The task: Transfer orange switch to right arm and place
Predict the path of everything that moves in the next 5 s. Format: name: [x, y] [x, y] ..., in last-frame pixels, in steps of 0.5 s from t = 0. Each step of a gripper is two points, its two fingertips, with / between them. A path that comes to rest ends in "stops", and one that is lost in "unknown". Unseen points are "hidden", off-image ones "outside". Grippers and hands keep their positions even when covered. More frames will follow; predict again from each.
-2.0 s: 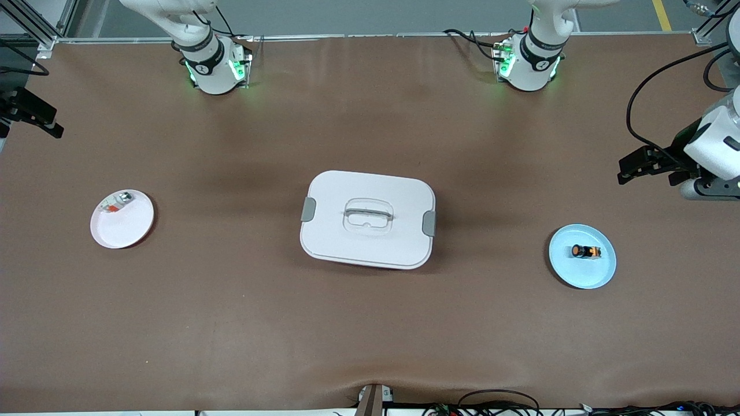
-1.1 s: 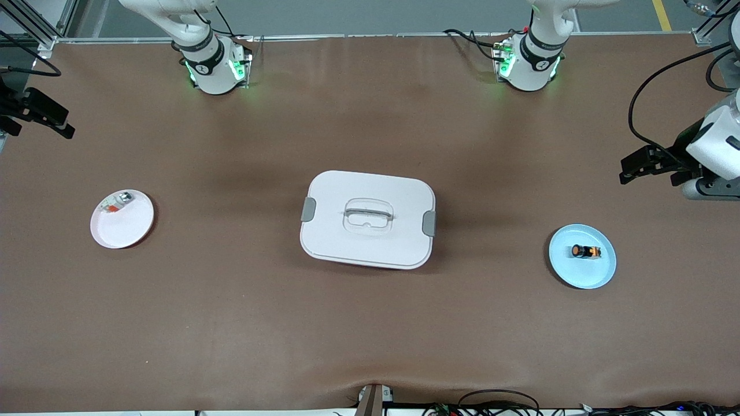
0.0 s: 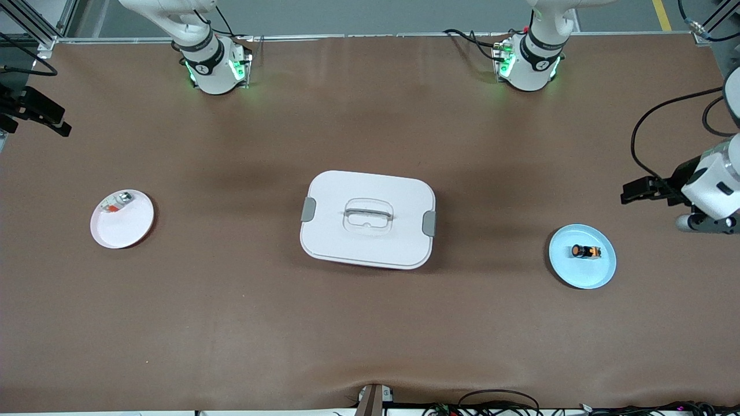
robot's left gripper: [623, 201]/[666, 202] [610, 228]/[649, 230] [597, 241]/[633, 244] [590, 246]/[625, 252] [583, 246]/[615, 251] [582, 249]/[613, 254] [580, 250]/[610, 254] [579, 251]/[609, 255] [577, 251]/[607, 255] stops

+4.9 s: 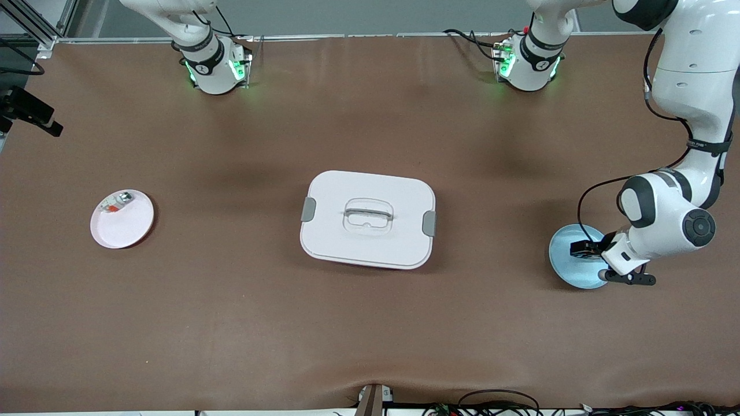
orange and black switch: [586, 251] [586, 251] [586, 251] [586, 251] [590, 251] [599, 240] [573, 214] [529, 184] [465, 163] [396, 145] [352, 136]
robot's left gripper: [572, 253]/[602, 256] [571, 253]/[600, 256] [571, 254]/[599, 256] [572, 255]/[594, 256] [573, 257]/[595, 257] [587, 245]/[610, 246] [580, 214]/[604, 213] [519, 188]/[544, 185] [464, 167]/[488, 162] [385, 154]/[409, 145] [338, 148]/[357, 132]
robot's right gripper: [11, 128]/[59, 132] [8, 129]/[55, 133] outside/[35, 130] outside/[33, 132] outside/[32, 130] outside/[39, 128] [16, 137]/[64, 140] [30, 145]/[77, 146] [29, 144]/[77, 146] [25, 143]/[72, 147] [34, 163]/[79, 167]

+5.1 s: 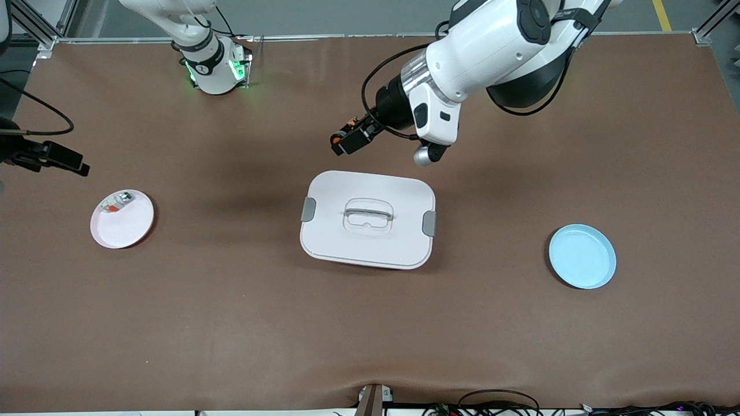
orange and black switch: [345, 134] [309, 138] [303, 135] [297, 128] [296, 127] [296, 127] [295, 126] [294, 124] [290, 121] [288, 120] [281, 125]
robot's left gripper: [335, 150]/[351, 132] [302, 156]/[311, 131] [300, 156]/[302, 127] [293, 146]/[295, 119] [293, 147]/[296, 119] [293, 147]/[296, 119] [292, 145]/[295, 117] [291, 144]/[294, 116] [287, 140]/[291, 112] [286, 138]/[290, 111] [289, 143]/[294, 107]
robot's right gripper: [43, 168]/[87, 171] [100, 160]/[132, 155] [170, 147]/[191, 135] [223, 133]/[248, 117] [255, 131]/[282, 116] [271, 133]/[298, 119] [281, 133]/[309, 120] [283, 132]/[312, 118] [293, 131]/[311, 122] stops

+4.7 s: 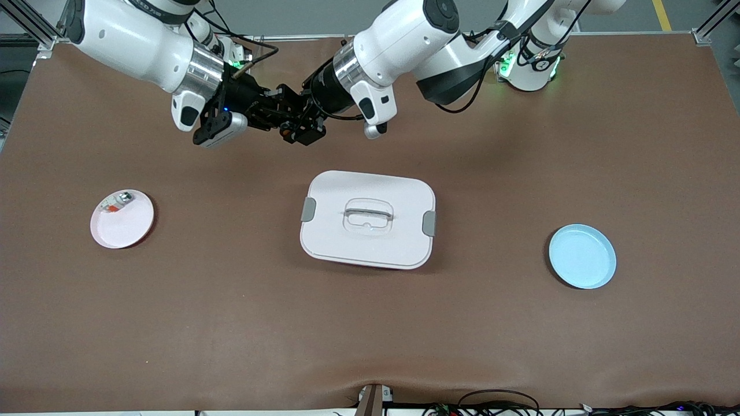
orange and black switch: [288, 120] [274, 131] [232, 153] [194, 166] [155, 178] [117, 190] [118, 200] [121, 210] [125, 213] stops
robot's left gripper: [287, 139]/[291, 111] [295, 145]/[299, 109] [348, 169]/[351, 130] [418, 198]/[425, 160] [475, 207]/[489, 175] [511, 198]/[540, 183] [546, 194]/[585, 196] [609, 195]/[652, 197] [634, 184]/[682, 186] [637, 179]/[686, 181] [636, 178]/[685, 180]
robot's right gripper: [299, 128]/[311, 122] [288, 137]/[300, 130] [244, 160]/[255, 150] [189, 173]/[200, 161] [144, 190]/[153, 177] [117, 202]/[124, 190] [111, 212]/[118, 200] [119, 221]/[126, 211] [125, 224]/[131, 214] stops

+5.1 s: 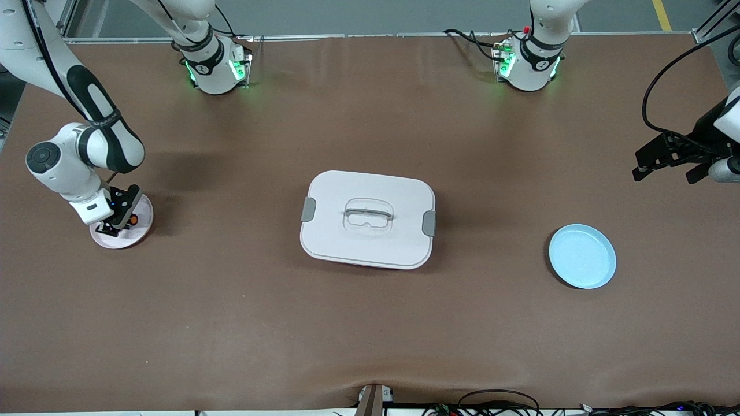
robot's left gripper: [636, 178]/[685, 180] [630, 177]/[680, 180] [621, 176]/[674, 180] [630, 177]/[683, 180] [630, 177]/[683, 180] [633, 178]/[686, 180] [633, 178]/[686, 180] [630, 176]/[683, 178] [626, 164]/[678, 166] stops
robot's right gripper: [125, 229]/[130, 220] [116, 237]/[129, 215] [112, 238]/[127, 211] [115, 233]/[135, 208] [106, 222]/[134, 201] [81, 207]/[116, 193] [74, 200]/[112, 195] [64, 193]/[105, 191] [49, 187]/[93, 190] [49, 167]/[93, 171] [53, 152]/[94, 159]

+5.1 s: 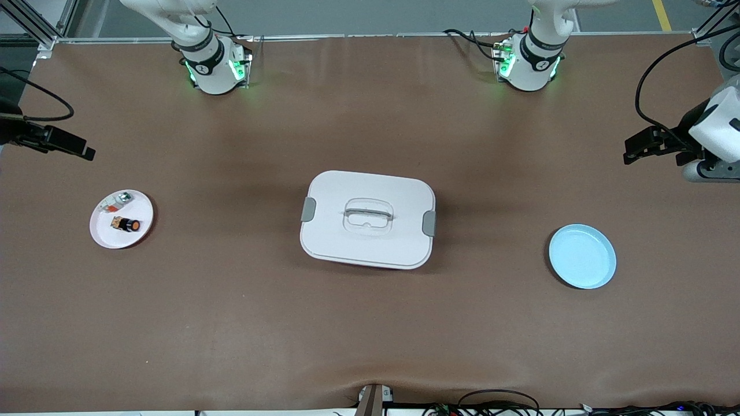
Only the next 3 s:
robot's right gripper: [51, 148]/[92, 155] [54, 144]/[98, 147] [34, 148]/[82, 145] stops

